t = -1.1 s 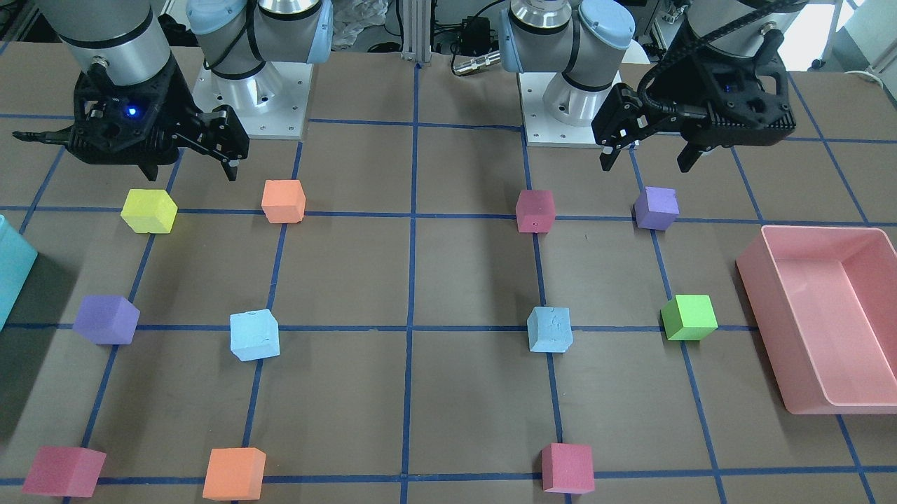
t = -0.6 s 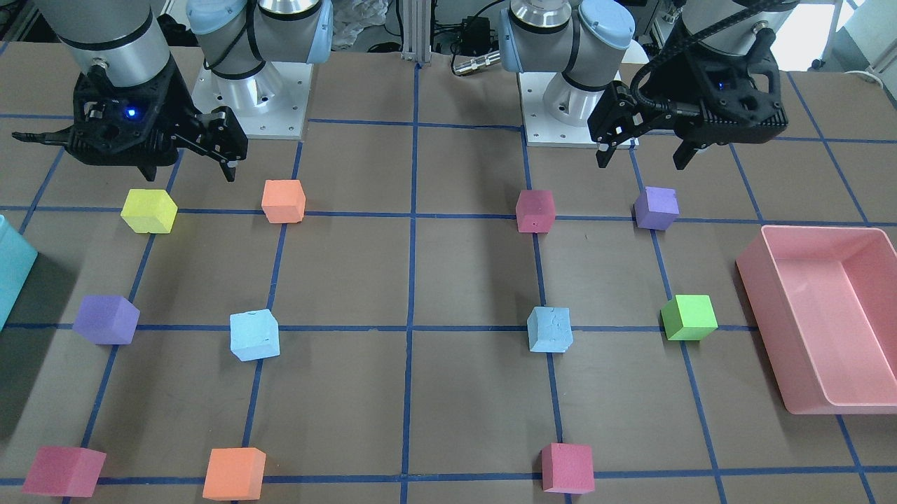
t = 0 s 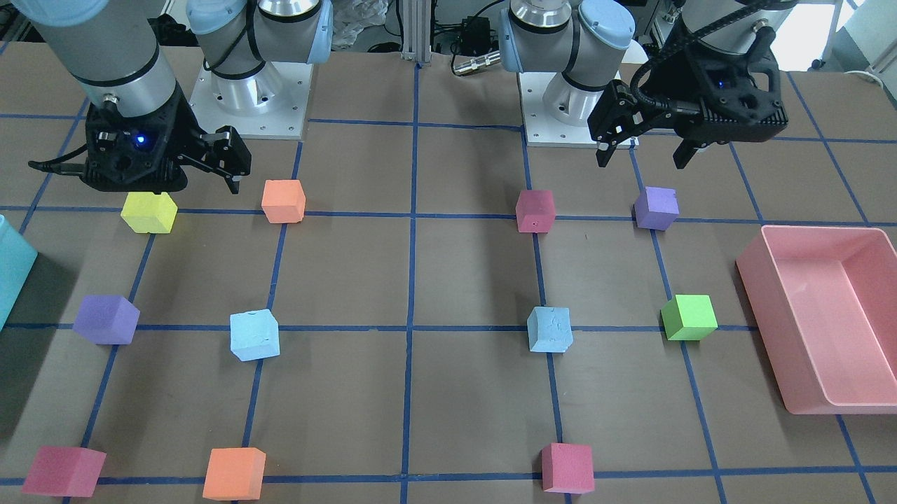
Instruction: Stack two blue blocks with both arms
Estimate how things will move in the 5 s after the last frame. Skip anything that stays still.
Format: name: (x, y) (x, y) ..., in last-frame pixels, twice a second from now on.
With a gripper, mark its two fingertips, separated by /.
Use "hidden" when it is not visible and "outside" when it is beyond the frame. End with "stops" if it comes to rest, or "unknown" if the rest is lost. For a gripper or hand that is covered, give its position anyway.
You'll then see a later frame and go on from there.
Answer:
light blue block: (254, 335) (254, 335) (254, 335) (254, 335) (254, 335) (254, 336) (266, 344) (313, 373) (361, 403) (393, 411) (402, 412)
robot's left gripper: (673, 164)/(603, 163) (673, 164)/(602, 162) (673, 163)/(602, 162) (658, 199)/(591, 197) (617, 250)/(557, 247) (587, 279)/(532, 277) (575, 303)/(524, 299) (574, 319)/(524, 314) (573, 324)/(523, 320) stops
robot's right gripper: (234, 190)/(164, 190) (239, 257)/(171, 262) (252, 306)/(189, 313) (270, 321)/(213, 335) (278, 319)/(224, 333) (280, 325)/(231, 338) (269, 335)/(235, 343) (303, 357)/(268, 362) (374, 399)/(339, 398) (417, 407)/(383, 405) (424, 405)/(391, 404)

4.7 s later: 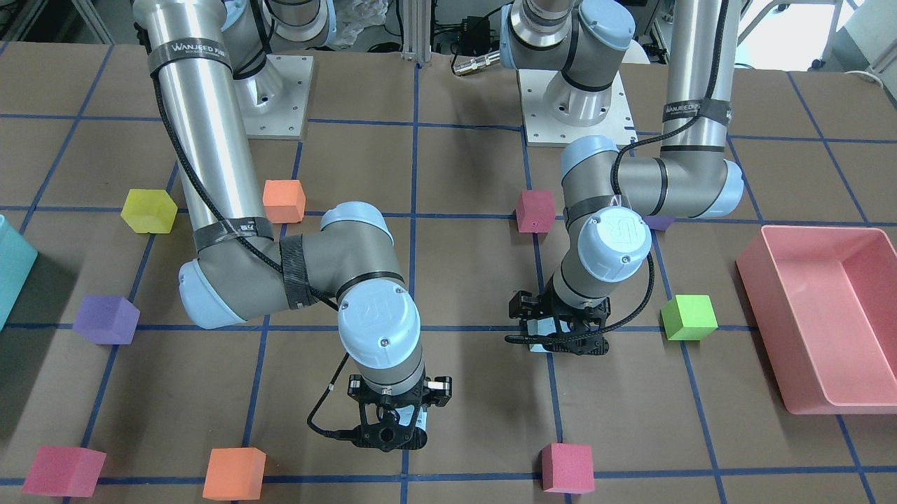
light blue block: (549, 329) (549, 329) (543, 341) (537, 354) (524, 367) (478, 377) (431, 386) (403, 396) stops
robot's left gripper: (572, 325)/(523, 321) (570, 325)/(524, 323) (561, 328)/(532, 327) (566, 341)/(536, 342) (537, 362)/(504, 363) (464, 383)/(428, 383) (430, 387)/(395, 386) (420, 396)/(385, 394) (421, 400)/(384, 398) (439, 395)/(379, 392) (557, 330)/(489, 323)
robot's right gripper: (422, 406)/(388, 405) (423, 406)/(390, 405) (432, 405)/(376, 402) (381, 376)/(317, 373) (286, 301)/(216, 297) (255, 220)/(184, 217) (253, 214)/(183, 211) (252, 213)/(182, 210) stops

